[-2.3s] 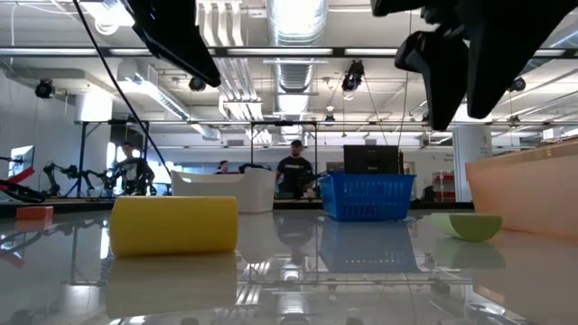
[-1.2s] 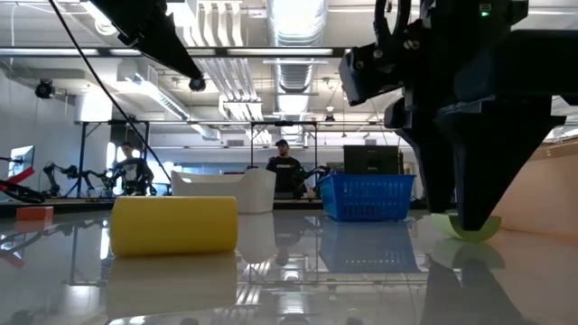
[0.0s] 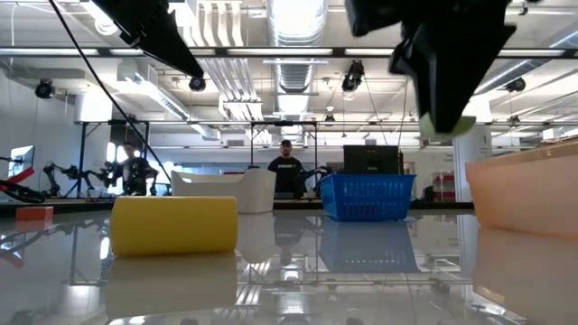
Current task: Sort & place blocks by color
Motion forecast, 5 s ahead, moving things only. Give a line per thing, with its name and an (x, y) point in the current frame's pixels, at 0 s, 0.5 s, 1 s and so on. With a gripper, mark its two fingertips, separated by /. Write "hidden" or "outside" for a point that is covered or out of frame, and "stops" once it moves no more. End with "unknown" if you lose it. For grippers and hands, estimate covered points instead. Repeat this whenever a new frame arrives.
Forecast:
green half-round block: (447, 126) (488, 99) hidden hidden hidden hidden hidden hidden hidden hidden hidden
flat red block: (34, 214) (34, 214) (34, 214) (34, 214) (34, 214) (34, 214) (34, 214) (32, 214) (31, 214) (32, 214) (66, 214)
robot's left gripper: (198, 73)/(200, 73) (197, 74)/(199, 73) (197, 73)/(199, 73) (198, 75)/(200, 75) (198, 80)/(200, 80) (129, 139)/(140, 138) (44, 191)/(63, 195) (42, 207)/(43, 208) (32, 182)/(32, 182) (35, 203)/(35, 203) (84, 203)/(84, 203)
robot's right gripper: (439, 135)/(431, 137) (536, 127)/(527, 129) outside outside/(575, 162) (522, 118)/(511, 123) (444, 100)/(437, 97) (394, 57)/(389, 56) (392, 52)/(387, 52) stops

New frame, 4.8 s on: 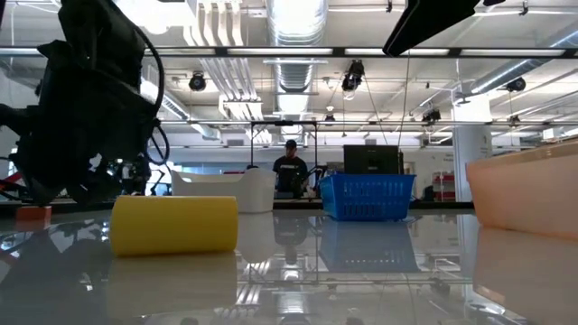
flat red block: (33, 214) (103, 214) (103, 214) (103, 214) (103, 214) (106, 215) (108, 213) (135, 182) (200, 113) (266, 45) (310, 3)
robot's left gripper: (41, 205)/(41, 205) (132, 181)/(132, 181) (90, 191)/(90, 191) (102, 190)/(94, 192) (118, 197)/(87, 205) (122, 208)/(90, 218) (108, 219)/(91, 224) (171, 181)/(164, 185) (247, 59)/(247, 54) outside outside
robot's right gripper: (391, 54)/(387, 53) (391, 53)/(387, 53) (395, 62)/(390, 61) (394, 62)/(389, 61) (394, 61)/(389, 61) (392, 59)/(387, 59) (391, 66)/(386, 66) (372, 70)/(368, 70) (340, 19)/(337, 27) outside/(325, 0) outside

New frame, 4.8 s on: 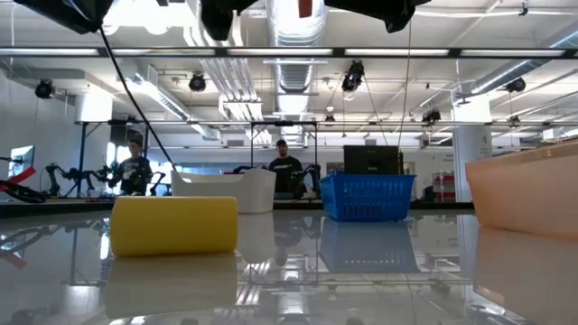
flat red block: (305, 4) (317, 3) (329, 2) (348, 47) (356, 127) (354, 175) (356, 194) stops
robot's left gripper: outside outside outside (274, 7)/outside (246, 13)/outside (246, 14)/outside (246, 14)/outside (242, 13)/outside (232, 14)/outside (197, 46)/(160, 6) (197, 149)/(143, 140)
robot's right gripper: outside outside outside (346, 56)/(347, 60) (367, 134)/(365, 136) (363, 175)/(361, 174) (365, 184)/(361, 181) (361, 141)/(359, 140) (378, 64)/(372, 72) (390, 18)/(381, 32) (393, 31)/(383, 44)

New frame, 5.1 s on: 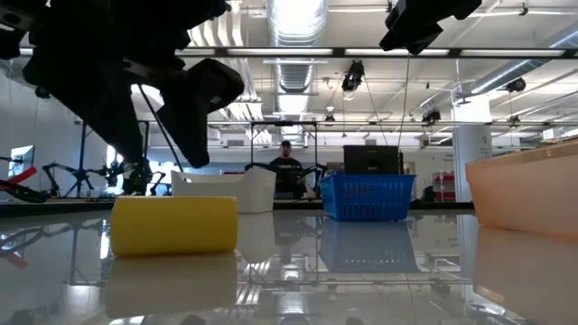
red cube block: hidden hidden hidden hidden hidden (262, 23) (261, 8) (264, 3) (269, 3) stops
robot's left gripper: (194, 161)/(139, 155) (189, 202)/(131, 204) (192, 209)/(156, 211) (232, 145)/(220, 150) (269, 48)/(269, 44) (260, 18)/(259, 9) outside outside outside outside outside
robot's right gripper: (393, 31)/(383, 44) (392, 30)/(382, 42) (391, 30)/(382, 42) (368, 30)/(360, 41) (337, 27)/(333, 34) (290, 42)/(290, 48) (282, 15)/(284, 33) outside/(281, 17) outside/(280, 6) outside/(280, 3) outside

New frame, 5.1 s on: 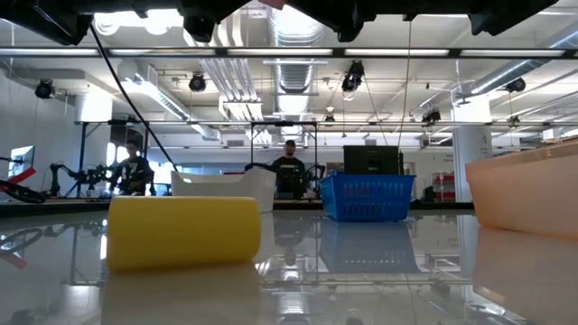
red cube block: (273, 0) (273, 1) (273, 2) (291, 47) (341, 128) (357, 174) hidden hidden hidden hidden hidden
robot's left gripper: outside outside outside (258, 6)/outside outside outside (251, 32)/outside (234, 61)/(232, 35) (230, 53)/(227, 24) (231, 50)/(228, 22) (226, 30)/(230, 18)
robot's right gripper: outside outside outside (288, 35)/(289, 43) (353, 135)/(357, 133) (351, 164)/(355, 160) (350, 161)/(357, 157) (347, 101)/(350, 108) (318, 12)/(312, 37) (267, 92)/(264, 108) (226, 153)/(231, 166)

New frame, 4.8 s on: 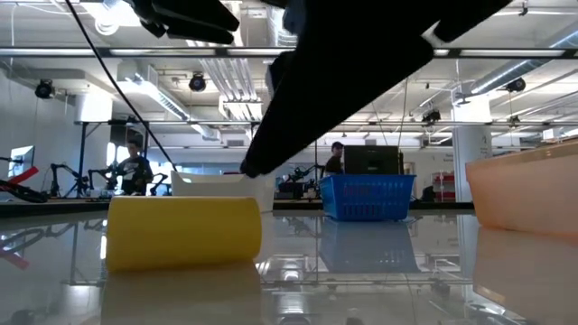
yellow cylinder block: (183, 233) (183, 234) (201, 202) (226, 158) (291, 72) (299, 42) (299, 38) (302, 41) (294, 56) (253, 119) (216, 167)
robot's left gripper: (229, 38)/(234, 26) (222, 34)/(224, 25) (222, 34)/(224, 24) (221, 30)/(222, 19) (225, 11)/outside (255, 13)/outside (278, 49)/(300, 17) (285, 48)/(300, 22) (289, 45)/(297, 30) (242, 108)/(252, 109) (215, 155)/(223, 157)
robot's right gripper: (253, 161)/(248, 168) (207, 156)/(218, 170) (166, 241)/(181, 249) (206, 172)/(207, 175) (287, 76)/(288, 75) (285, 39)/(290, 39) (287, 41)/(292, 39) (289, 44)/(294, 41) (287, 45)/(296, 40) (302, 62)/(320, 49) (303, 58)/(320, 49)

